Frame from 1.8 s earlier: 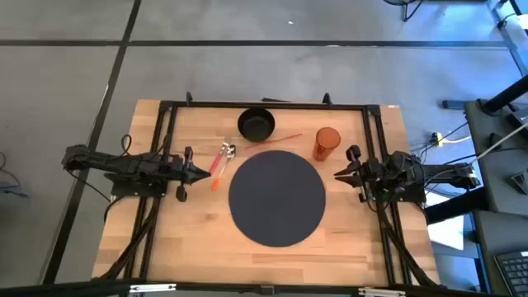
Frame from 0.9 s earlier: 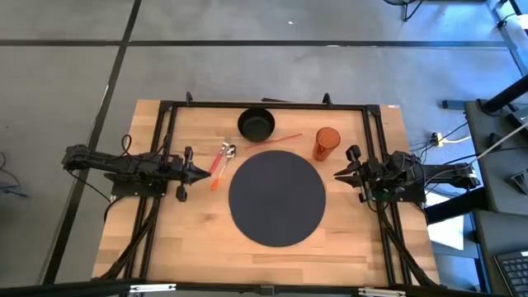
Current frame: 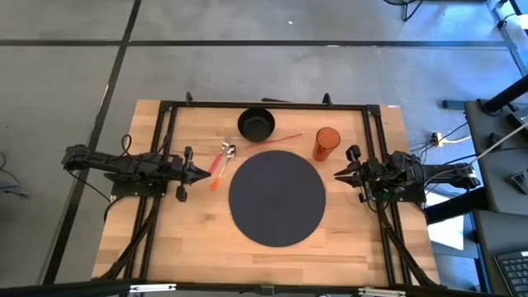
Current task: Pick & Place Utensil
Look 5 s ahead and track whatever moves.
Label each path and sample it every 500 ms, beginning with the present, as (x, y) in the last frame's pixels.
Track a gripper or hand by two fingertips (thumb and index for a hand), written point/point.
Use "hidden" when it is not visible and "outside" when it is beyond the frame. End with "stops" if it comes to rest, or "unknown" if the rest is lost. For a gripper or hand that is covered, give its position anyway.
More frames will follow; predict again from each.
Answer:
robot's left gripper: (211, 175)/(211, 175) (211, 175)/(211, 175) (211, 175)/(211, 175) (205, 142)/(205, 142) stops
robot's right gripper: (335, 178)/(334, 176) (335, 178)/(334, 176) (335, 178)/(334, 176) (335, 178)/(334, 176) (335, 178)/(334, 175) (335, 178)/(334, 176) (336, 177)/(335, 175) (337, 176)/(337, 174) (338, 174)/(338, 174) (336, 166)/(336, 164) (334, 172)/(333, 171)

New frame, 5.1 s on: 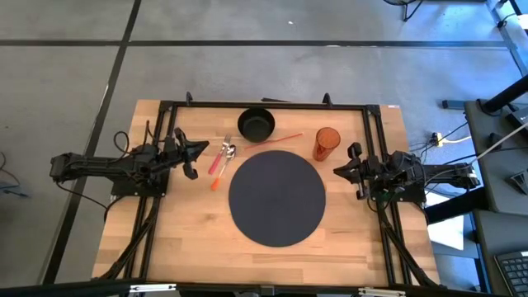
black bowl: (257, 125) (257, 125) (257, 125) (257, 125) (257, 125) (257, 125) (257, 125) (257, 124) (259, 122) (267, 146) (277, 178)
robot's left gripper: (209, 142)/(209, 142) (210, 143)/(210, 143) (236, 137)/(236, 137) (259, 137)/(260, 145) (254, 134)/(255, 145) (256, 134)/(256, 145) (255, 138)/(256, 148) (256, 139)/(257, 145) (257, 141)/(257, 142) (263, 165)/(263, 165) (269, 207)/(269, 207)

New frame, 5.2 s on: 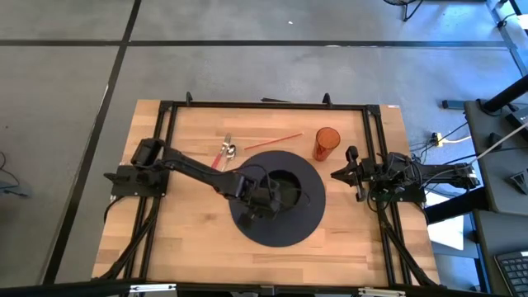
robot's left gripper: (270, 208)/(270, 208) (268, 211)/(268, 211) (272, 209)/(271, 212) (275, 191)/(275, 194) (239, 136)/(239, 136) (223, 140)/(223, 140) (223, 144)/(223, 144) (212, 147)/(212, 147) (201, 146)/(201, 146) (205, 143)/(205, 143) (204, 141)/(204, 141)

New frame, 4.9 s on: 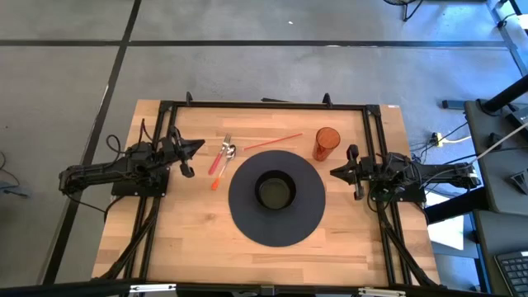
robot's right gripper: (330, 174)/(330, 173) (330, 175)/(330, 173) (342, 169)/(342, 167) (337, 158)/(337, 156) (333, 146)/(333, 144) (322, 153)/(323, 145) (316, 160)/(317, 150) (323, 152)/(326, 143) (321, 155)/(323, 146) (321, 152)/(322, 151) (322, 152)/(322, 151)

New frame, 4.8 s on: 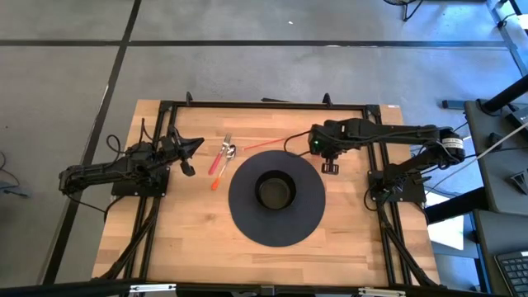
translucent red cup: (327, 141) (323, 157) (318, 172) (317, 178) stops
robot's right gripper: (322, 151)/(322, 150) (316, 162)/(316, 162) (320, 181)/(320, 181) (318, 186)/(318, 185) (315, 184)/(315, 183) (314, 186)/(313, 184) (313, 186)/(312, 180) (309, 170)/(308, 168) (322, 171)/(322, 171) (328, 169)/(328, 169) (325, 168)/(325, 168)

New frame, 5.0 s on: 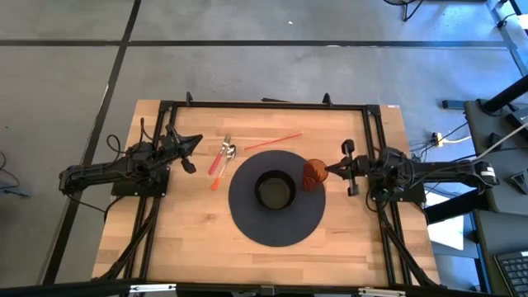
human hand: outside outside outside outside outside outside outside outside outside (312, 295)/(307, 281) (291, 295)/(292, 286)
robot's right gripper: (325, 168)/(325, 168) (325, 169)/(325, 169) (325, 169)/(325, 169) (325, 167)/(325, 167) (324, 158)/(324, 157) (324, 158)/(324, 157) (324, 146)/(324, 145) (310, 122)/(310, 122) (301, 130)/(301, 128) (284, 122)/(283, 116) (254, 138)/(251, 131)

